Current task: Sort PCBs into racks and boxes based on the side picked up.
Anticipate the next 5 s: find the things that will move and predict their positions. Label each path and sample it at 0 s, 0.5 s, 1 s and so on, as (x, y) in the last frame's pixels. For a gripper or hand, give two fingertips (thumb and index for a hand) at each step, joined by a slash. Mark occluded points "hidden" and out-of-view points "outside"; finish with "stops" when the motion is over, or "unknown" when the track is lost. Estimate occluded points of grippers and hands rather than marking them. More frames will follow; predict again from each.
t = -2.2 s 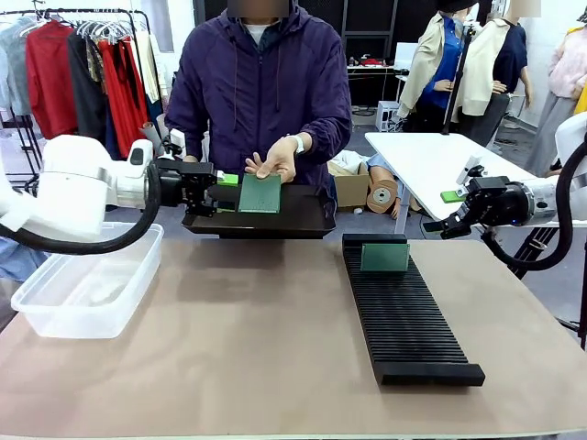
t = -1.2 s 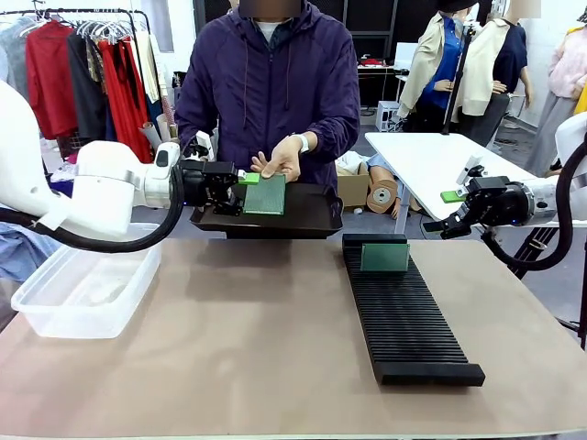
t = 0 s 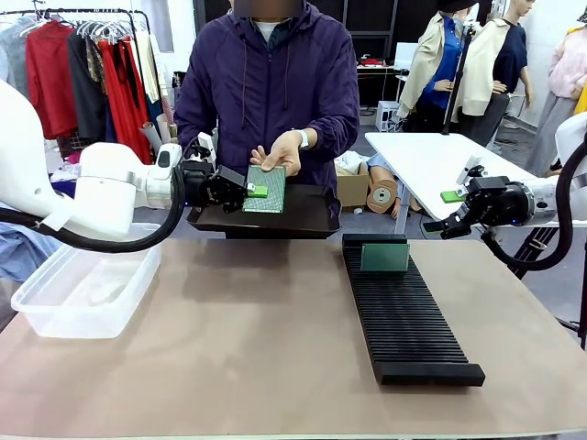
green circuit board: (264, 189) (264, 190) (264, 190) (264, 190) (264, 190) (264, 190) (262, 190) (222, 194) (182, 198) (134, 224) (109, 232)
hand on the left: (203, 203)/(194, 208) (204, 203)/(196, 209) (205, 204)/(197, 210) (204, 204)/(196, 211) (200, 203)/(192, 210) (199, 201)/(191, 208) (196, 202)/(188, 209) (201, 203)/(193, 210) (205, 205)/(198, 211) (213, 204)/(203, 209) (216, 204)/(207, 209)
hand on the right: (263, 170)/(251, 161) (263, 170)/(251, 161) (268, 171)/(258, 166) (295, 178)/(292, 187) (336, 203)/(326, 213) (334, 197)/(324, 207) (333, 198)/(323, 209) (338, 199)/(328, 210) (343, 200)/(334, 212) (349, 204)/(340, 215) (352, 205)/(343, 216)
robot's left gripper: (269, 192)/(269, 192) (269, 192)/(269, 193) (269, 193)/(269, 193) (269, 192)/(269, 193) (269, 192)/(269, 193) (269, 192)/(269, 193) (267, 192)/(267, 192) (234, 182)/(234, 183) (186, 199)/(186, 199) (134, 231)/(133, 231) (109, 237)/(108, 237)

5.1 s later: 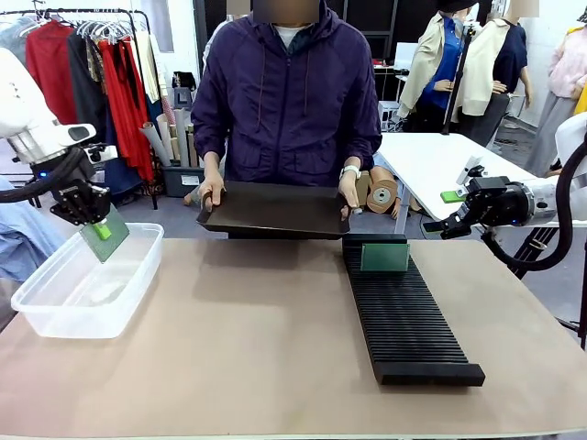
green circuit board: (105, 234) (112, 247) (119, 259) (121, 269) (119, 275) (115, 283) (111, 290) stops
black tray: (274, 209) (267, 212) (264, 214) (264, 215) (265, 216) (266, 216) (267, 214) stops
hand on the left: (216, 203)/(207, 209) (208, 206)/(199, 212) (204, 209)/(196, 215) (204, 210)/(196, 217) (205, 211)/(197, 217) (206, 210)/(198, 217) (208, 209)/(199, 215) stops
robot's left gripper: (107, 238)/(106, 238) (113, 253)/(112, 253) (122, 265)/(121, 265) (124, 277)/(124, 277) (125, 284)/(123, 284) (128, 275)/(111, 279) (125, 257)/(92, 261) (124, 254)/(90, 257) (124, 253)/(90, 256) (130, 230)/(100, 241) (136, 188)/(126, 211)

